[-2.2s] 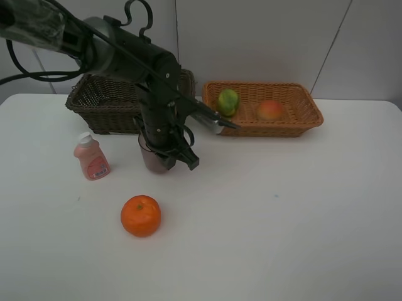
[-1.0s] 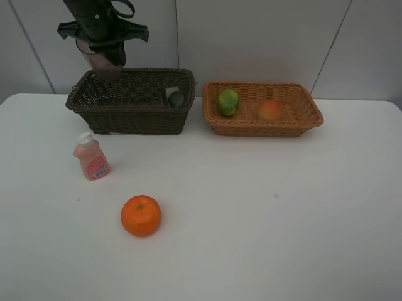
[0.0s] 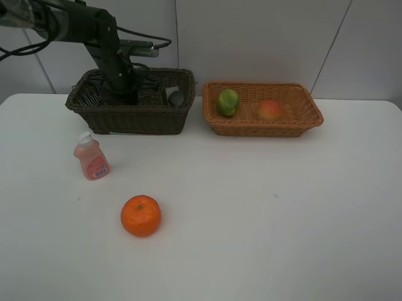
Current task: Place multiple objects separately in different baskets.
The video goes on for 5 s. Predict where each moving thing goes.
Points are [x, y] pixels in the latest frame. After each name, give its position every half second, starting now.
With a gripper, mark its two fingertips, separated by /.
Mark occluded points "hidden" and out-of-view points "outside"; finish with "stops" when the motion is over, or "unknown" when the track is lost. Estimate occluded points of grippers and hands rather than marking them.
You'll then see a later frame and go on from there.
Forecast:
black gripper: [121, 103]/[134, 104] [113, 100]/[146, 102] [98, 97]/[134, 102] [84, 94]/[122, 102] [69, 91]/[110, 102] [70, 110]/[106, 124] [69, 127]/[99, 142] [68, 133]/[93, 145] [78, 149]/[102, 159] [83, 156]/[102, 164] [85, 157]/[100, 163]

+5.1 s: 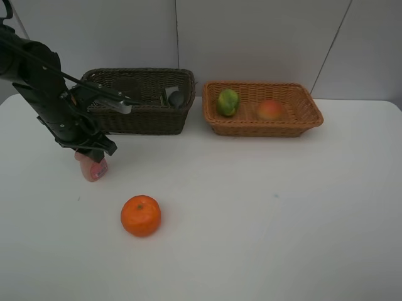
pink bottle with white cap: [90, 159] [89, 141] [83, 90] [81, 65] [96, 88] [102, 94] [107, 95] hidden hidden hidden hidden
black gripper: [86, 157]/[99, 162] [82, 135]/[98, 140] [73, 84]/[92, 87] [70, 61]/[88, 63] [86, 84]/[103, 86] [86, 86]/[107, 87] [78, 82]/[111, 83] [96, 99]/[133, 111] [116, 145]/[145, 164] [126, 183]/[136, 207] [135, 195]/[129, 227]

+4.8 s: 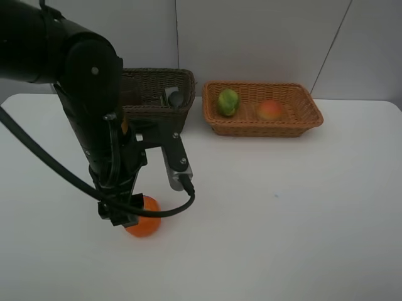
orange: [141, 216] [141, 216] [141, 216] [141, 216] [141, 216] [142, 221] [146, 218] [153, 209] [166, 188] [192, 152] [225, 106]
black gripper: [129, 198]/[129, 226] [141, 193]/[130, 228] [149, 192]/[124, 228] [154, 190]/[119, 221] [151, 194]/[112, 227] [155, 204]/[119, 230] [158, 203]/[124, 229] [162, 195]/[134, 222] [169, 176]/[152, 206] [191, 144]/[186, 172] [222, 104]/[230, 124]

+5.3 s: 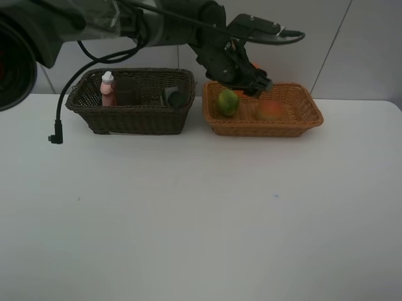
orange: [246, 77] [249, 85] [250, 94] [249, 105] [249, 110] stops
black gripper: [242, 78]/[258, 94] [245, 86]/[258, 103] [246, 95]/[259, 112] [244, 100]/[259, 115] [225, 87]/[247, 100] [128, 68]/[163, 72] [21, 67]/[48, 76] outside outside outside outside

